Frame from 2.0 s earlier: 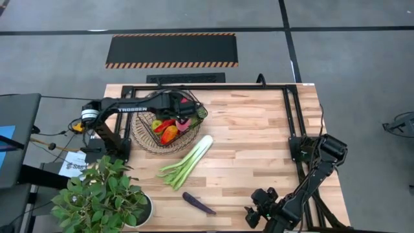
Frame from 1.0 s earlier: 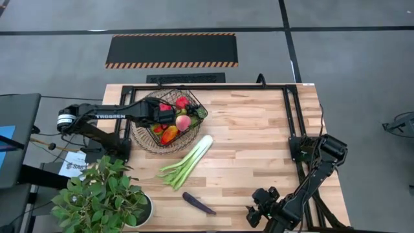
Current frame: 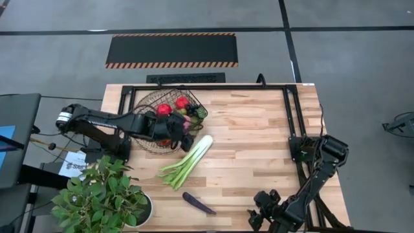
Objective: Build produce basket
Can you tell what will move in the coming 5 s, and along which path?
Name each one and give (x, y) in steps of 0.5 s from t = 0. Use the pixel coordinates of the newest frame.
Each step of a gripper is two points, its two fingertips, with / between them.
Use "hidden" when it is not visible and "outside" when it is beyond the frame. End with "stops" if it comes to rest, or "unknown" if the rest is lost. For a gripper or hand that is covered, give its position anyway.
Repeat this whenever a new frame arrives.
robot's left gripper: (185, 126)/(195, 134) (186, 137)/(195, 146) (185, 137)/(196, 144) (185, 140)/(196, 146) (192, 151)/(201, 158) (197, 154)/(205, 162) (195, 164)/(203, 172) (197, 157)/(204, 168) (203, 147)/(209, 159) (206, 139)/(211, 151) (203, 145)/(209, 156)
robot's right gripper: (247, 210)/(255, 201) (247, 212)/(254, 203) (245, 214)/(253, 205) (243, 208)/(251, 199) (241, 207)/(249, 200) (239, 210)/(247, 202) (240, 216)/(249, 210) (238, 216)/(246, 209) (236, 213)/(245, 206) (234, 208)/(244, 204) (236, 198)/(245, 191)

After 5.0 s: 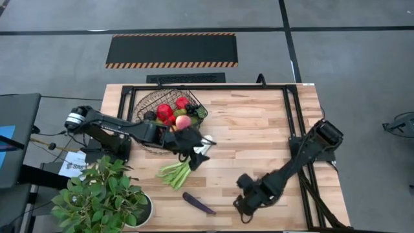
robot's left gripper: (203, 145)/(209, 156) (207, 150)/(214, 160) (211, 142)/(218, 152) (213, 141)/(218, 153) (203, 179)/(196, 194) (204, 194)/(196, 208) (202, 196)/(194, 209) (203, 195)/(197, 209) (203, 194)/(198, 207) (198, 193)/(193, 207) (196, 193)/(194, 201)
robot's right gripper: (236, 198)/(245, 191) (228, 187)/(230, 174) (225, 188)/(224, 175) (225, 189)/(229, 176) (230, 200)/(235, 188) (231, 209)/(236, 197) (229, 210)/(235, 198) (226, 207)/(233, 196) (227, 206)/(232, 195) (227, 203)/(233, 192) (226, 200)/(232, 190)

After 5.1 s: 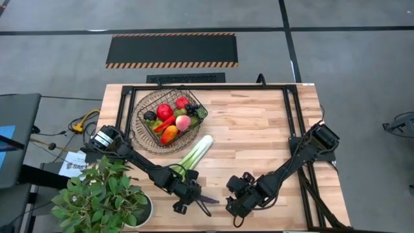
purple eggplant: (201, 198) (200, 195) (202, 187) (205, 170) (205, 147) (198, 117) (188, 106) (181, 105) (178, 106) stops
robot's left gripper: (196, 194)/(194, 200) (195, 194)/(194, 199) (197, 185)/(196, 190) (200, 174)/(200, 179) (202, 156)/(203, 161) (191, 119)/(193, 123) (180, 106)/(183, 109) (171, 111)/(175, 112) (170, 111)/(176, 113) (174, 107)/(184, 113) (189, 127)/(196, 137)
robot's right gripper: (226, 200)/(232, 189) (226, 199)/(233, 189) (229, 198)/(236, 189) (231, 197)/(239, 187) (241, 186)/(247, 174) (256, 160)/(264, 149) (275, 123)/(281, 114) (276, 122)/(283, 112) (276, 123)/(283, 112) (276, 124)/(283, 113) (275, 126)/(282, 115)

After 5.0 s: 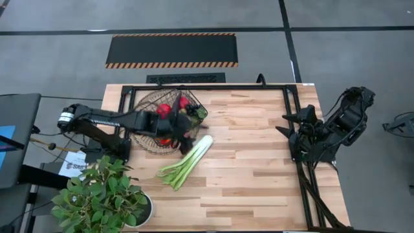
green and white celery bunch: (188, 162) (188, 162) (188, 162) (188, 162) (190, 162) (192, 163) (202, 166) (214, 159) (218, 138) (204, 109) (190, 90)
robot's left gripper: (189, 127)/(196, 137) (189, 145)/(195, 155) (194, 153)/(201, 162) (190, 150)/(198, 159) (190, 156)/(197, 164) (193, 161)/(195, 162) (206, 164)/(207, 165) (219, 159)/(221, 161) (225, 137)/(226, 139) (214, 110)/(215, 112) (183, 84)/(184, 87)
robot's right gripper: (275, 126)/(282, 115) (275, 128)/(281, 117) (274, 131)/(281, 120) (273, 132)/(280, 122) (273, 133)/(280, 123) (272, 133)/(279, 123) (272, 134)/(279, 124) (272, 139)/(279, 129) (272, 137)/(278, 127) (270, 131)/(277, 122) (268, 121)/(277, 114)

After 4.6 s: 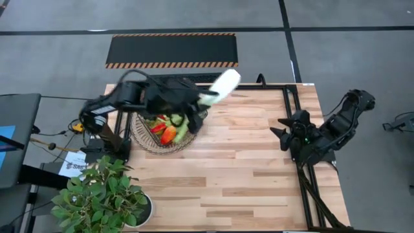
green and white celery bunch: (201, 104) (187, 86) (174, 69) (172, 71) (174, 78) (176, 87) (179, 98) (182, 106) (182, 110) (178, 108) (175, 107)
robot's left gripper: (208, 104)/(210, 106) (176, 79)/(178, 82) (172, 72)/(173, 75) (172, 70)/(170, 73) (148, 102)/(144, 106) (171, 73)/(173, 75) (187, 98)/(188, 101) (188, 101)/(190, 103) (186, 109)/(188, 111) (184, 107)/(185, 109) (180, 105)/(182, 107)
robot's right gripper: (269, 128)/(277, 120) (267, 120)/(276, 114) (263, 120)/(271, 114) (298, 87)/(301, 78) (298, 91)/(301, 82) (299, 89)/(302, 80) (299, 89)/(302, 80) (299, 89)/(302, 80) (297, 91)/(300, 83) (295, 95)/(297, 87) (296, 98)/(295, 91)

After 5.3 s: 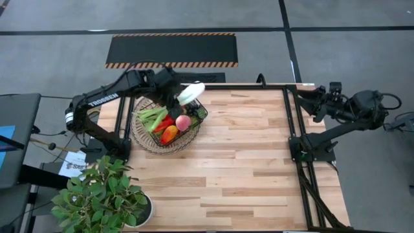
green and white celery bunch: (173, 106) (168, 105) (166, 108) (169, 111) (172, 113) (173, 113) (166, 115) stops
robot's left gripper: (178, 104)/(179, 106) (174, 101)/(176, 103) (169, 103)/(172, 104) (174, 110)/(177, 112) (175, 111)/(177, 112) (172, 109)/(180, 113) (164, 107)/(175, 113) (166, 109)/(176, 115) (177, 97)/(188, 106) (184, 89)/(191, 102) (152, 89)/(156, 100)
robot's right gripper: (293, 98)/(295, 91) (292, 98)/(294, 92) (286, 102)/(289, 96) (286, 102)/(289, 96) (286, 102)/(289, 96) (286, 102)/(289, 96) (286, 102)/(289, 96) (286, 102)/(290, 96) (287, 102)/(290, 95) (302, 96)/(302, 85) (312, 95)/(310, 86)

